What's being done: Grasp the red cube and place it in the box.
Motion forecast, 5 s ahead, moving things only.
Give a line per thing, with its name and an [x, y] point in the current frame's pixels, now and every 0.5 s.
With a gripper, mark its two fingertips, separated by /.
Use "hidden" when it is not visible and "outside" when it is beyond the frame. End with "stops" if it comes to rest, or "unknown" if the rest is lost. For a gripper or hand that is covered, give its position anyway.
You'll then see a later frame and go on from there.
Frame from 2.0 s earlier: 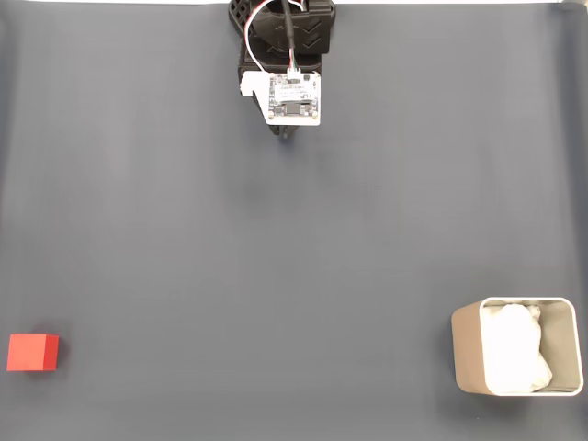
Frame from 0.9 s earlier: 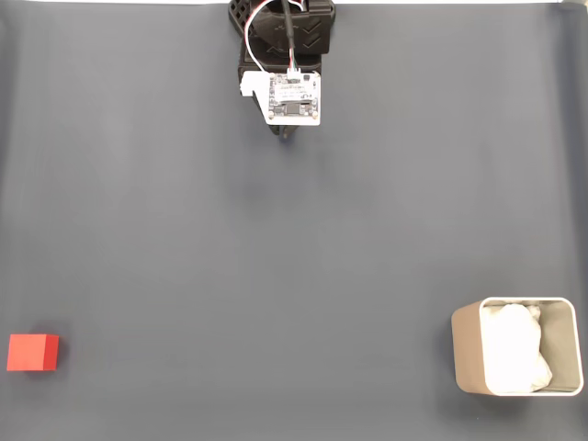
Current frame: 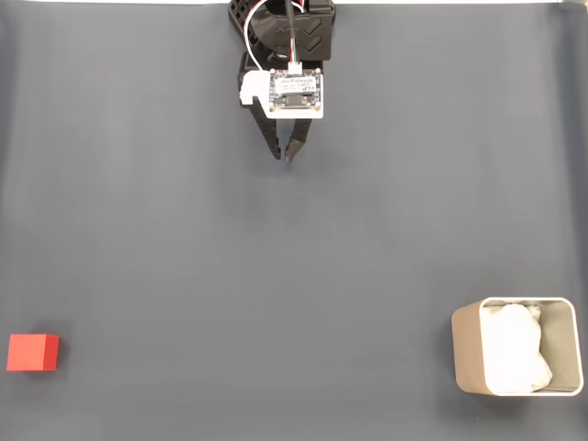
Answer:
black robot gripper: [278, 158]/[288, 161] [284, 166]/[294, 168] [285, 175]/[296, 176] [213, 202]/[225, 207] [125, 233]/[135, 241] [63, 264]/[80, 280] [27, 286]/[74, 329] [0, 303]/[56, 363] [1, 318]/[74, 375] [7, 332]/[79, 387] [15, 338]/[85, 392]

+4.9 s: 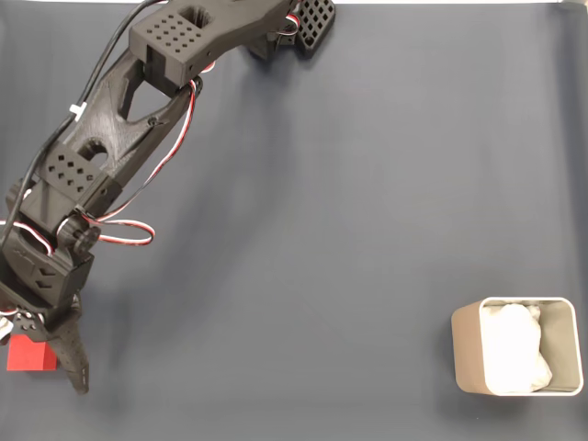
red cube: [33, 353] [33, 353] [33, 353] [35, 356] [38, 358] [41, 360] [45, 362] [46, 363] [45, 361] [43, 358] [90, 348]
black robot gripper: [14, 338]/[84, 393] [17, 339]/[86, 390] [20, 334]/[90, 382] [23, 340]/[95, 388] [26, 344]/[100, 393] [28, 346]/[104, 395] [30, 348]/[108, 396] [30, 350]/[87, 378] [29, 349]/[77, 369] [27, 346]/[73, 367] [72, 335]/[122, 356]

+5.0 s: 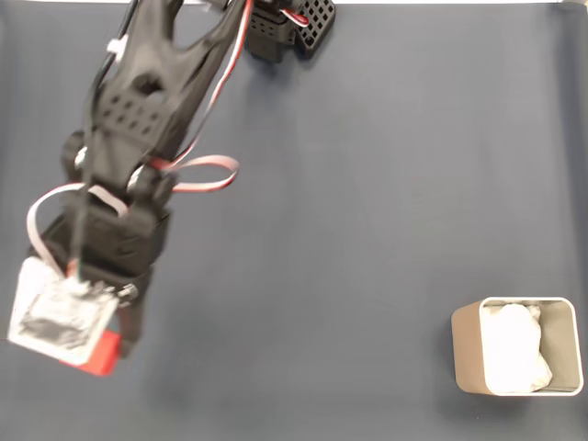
red cube: [90, 348] [277, 356] [426, 347] [526, 343] [553, 340] [553, 338] [552, 339] [547, 341] [526, 345] [506, 348] [502, 349]
black robot gripper: [72, 335]/[122, 356] [248, 351]/[306, 356] [397, 350]/[450, 337] [495, 351]/[544, 326] [522, 349]/[568, 322] [523, 347]/[568, 321] [523, 347]/[567, 322] [522, 349]/[568, 322] [526, 355]/[576, 318] [529, 361]/[584, 314] [517, 362]/[562, 325]

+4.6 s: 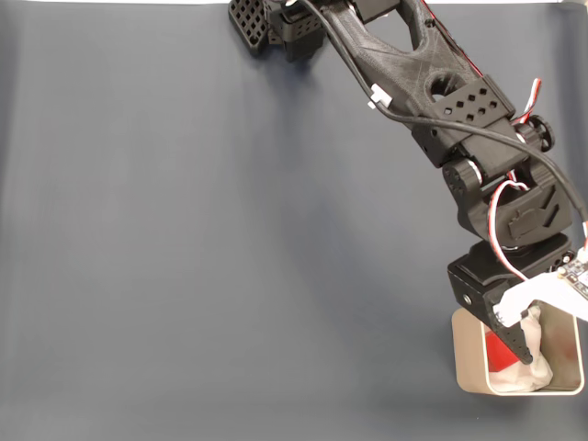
black robot gripper: [529, 362]/[586, 313] [514, 362]/[556, 328] [499, 362]/[526, 343] [483, 362]/[495, 358] [404, 320]/[416, 318] [324, 277]/[336, 278] [277, 235]/[288, 237] [277, 195]/[287, 197] [278, 160]/[287, 163] [277, 135]/[285, 138] [277, 135]/[285, 138]

